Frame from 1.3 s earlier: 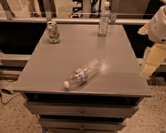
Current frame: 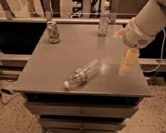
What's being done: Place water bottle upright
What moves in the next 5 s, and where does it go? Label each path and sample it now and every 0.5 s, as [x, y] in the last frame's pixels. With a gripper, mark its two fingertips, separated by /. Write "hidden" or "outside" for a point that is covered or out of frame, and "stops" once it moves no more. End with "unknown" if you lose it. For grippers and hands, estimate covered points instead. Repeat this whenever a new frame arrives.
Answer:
clear water bottle with red-edged label: [84, 73] [84, 73] [84, 73] [84, 73] [84, 73] [83, 72] [84, 65] [87, 54] [93, 37] [98, 22] [102, 20]
robot gripper with yellow fingers: [122, 74]/[113, 36] [106, 77]/[94, 41] [94, 82]/[78, 46] [89, 89]/[69, 54] [86, 90]/[68, 64] [86, 84]/[74, 66] [87, 74]/[77, 60] [89, 63]/[82, 48] [91, 46]/[89, 31] [92, 30]/[95, 16] [94, 27]/[100, 14]

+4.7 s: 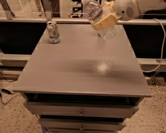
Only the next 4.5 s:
clear water bottle with red-edged label: [100, 20] [103, 22] [104, 26] [104, 30] [104, 34] [103, 38] [102, 42] [102, 44] stops
robot gripper with yellow fingers: [93, 28]/[98, 14] [95, 29]/[101, 17] [97, 32]/[103, 21] [98, 36]/[104, 25] [97, 40]/[104, 29] [97, 43]/[104, 33] [96, 47]/[103, 37] [96, 49]/[103, 39] [95, 54]/[105, 39] [104, 59]/[112, 37]

